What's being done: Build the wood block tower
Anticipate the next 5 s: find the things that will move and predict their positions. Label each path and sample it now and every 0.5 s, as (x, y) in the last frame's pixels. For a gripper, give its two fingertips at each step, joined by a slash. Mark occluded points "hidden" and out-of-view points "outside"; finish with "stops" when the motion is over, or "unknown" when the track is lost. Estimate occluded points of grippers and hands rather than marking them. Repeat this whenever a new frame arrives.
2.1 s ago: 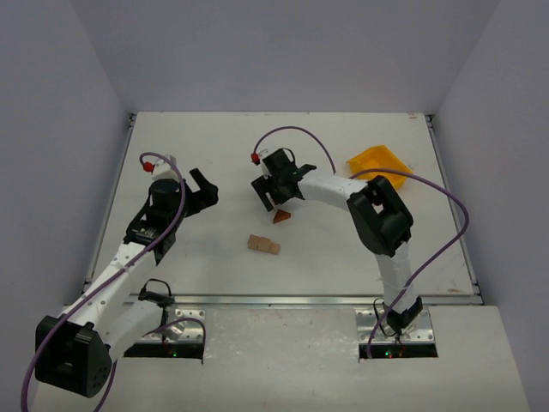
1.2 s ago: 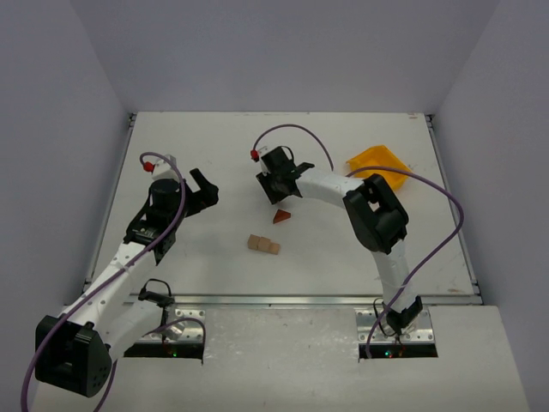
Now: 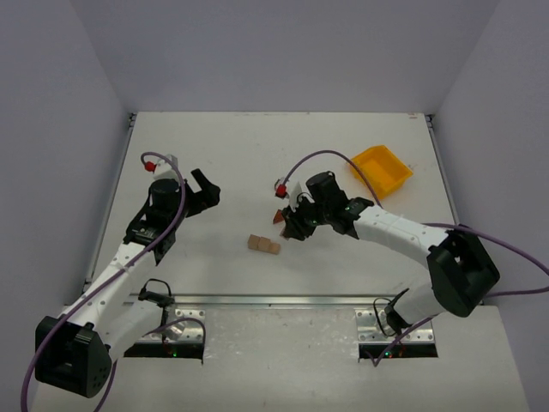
small light wooden cube: (285, 233) (281, 246) (277, 246) (274, 246) (274, 246) (274, 246) (273, 246) (273, 246) hidden (274, 246) (274, 246)
right gripper: (286, 237)/(292, 232) (280, 250)/(287, 244) (276, 250)/(282, 243) (274, 250)/(280, 243) (273, 250)/(279, 243) (273, 250)/(279, 243) (272, 250)/(278, 243) (271, 251)/(278, 243) (276, 256)/(285, 245) (283, 257)/(291, 246) (282, 251)/(286, 246)

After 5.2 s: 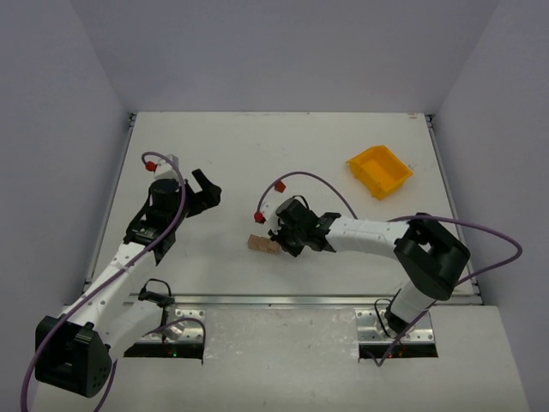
large red-brown triangular block: hidden hidden hidden hidden hidden (281, 216) (281, 216) (281, 216) (284, 219) (290, 226) (292, 226)
right gripper: (281, 249)/(284, 245) (280, 249)/(283, 245) (280, 248)/(283, 245) (279, 247)/(283, 243) (286, 248)/(293, 242) (293, 241)/(306, 233) (287, 226)/(302, 219) (271, 218)/(286, 211) (276, 223)/(290, 216) (288, 229)/(299, 223) (300, 236)/(307, 222)

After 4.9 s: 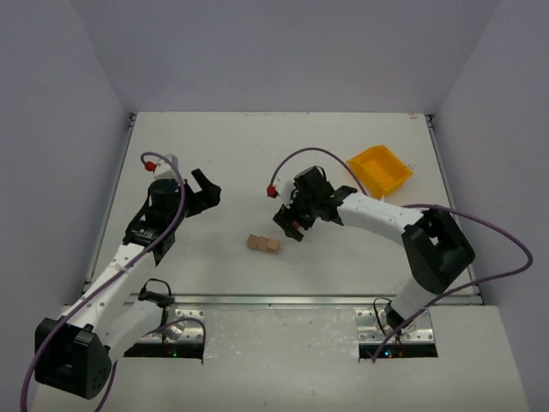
large red-brown triangular block: (292, 226) (292, 226) (292, 226) (292, 226) (292, 225) (281, 191) (258, 219) (258, 229) (258, 238) stops
right gripper: (299, 240)/(308, 227) (301, 222)/(305, 205) (299, 233)/(299, 215) (295, 229)/(293, 219) (293, 225)/(291, 218) (282, 192)/(285, 185) (257, 220)/(261, 213) (256, 230)/(260, 223) (256, 239)/(260, 232) stops

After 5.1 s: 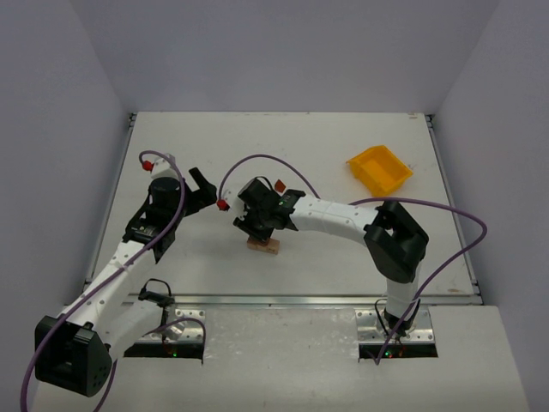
right gripper: (256, 239)/(261, 232) (256, 240)/(260, 233) (256, 241)/(260, 234) (256, 246)/(262, 234) (256, 250)/(264, 235) (259, 222)/(268, 208) (260, 199)/(277, 189) (261, 192)/(280, 187) (266, 188)/(282, 185) (272, 189)/(283, 187) (278, 197)/(289, 195)

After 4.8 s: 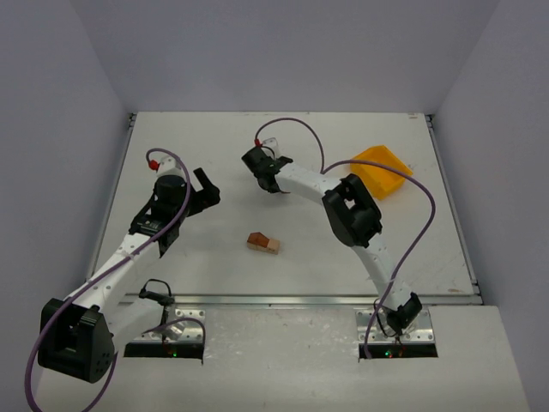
small red-brown roof block: hidden (281, 203) (271, 211) (277, 218) stops
right gripper: (274, 191)/(286, 191) (278, 203)/(287, 201) (268, 209)/(277, 209) (275, 215)/(286, 216) (284, 213)/(299, 216) (286, 214)/(299, 201) (290, 226)/(294, 208) (286, 230)/(284, 212) (284, 227)/(282, 214) (281, 226)/(279, 216) (280, 223)/(278, 214)

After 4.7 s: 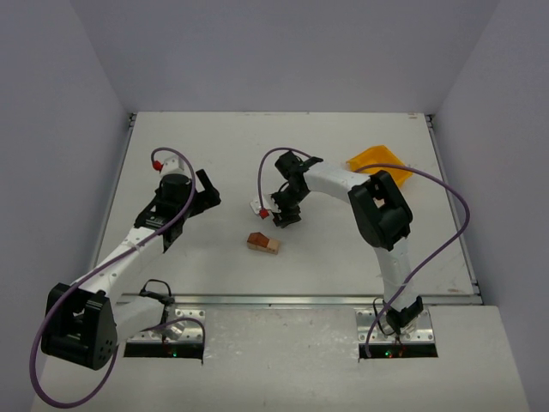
small red-brown roof block: (280, 220) (280, 216) (280, 212) (280, 211) (280, 226) (278, 236) (275, 239) (273, 242) stops
right gripper: (280, 226)/(278, 216) (280, 220)/(278, 211) (280, 215)/(278, 207) (280, 213)/(279, 206) (280, 228)/(282, 221) (278, 238)/(281, 231) (274, 241)/(278, 234) (272, 244)/(276, 237) stops

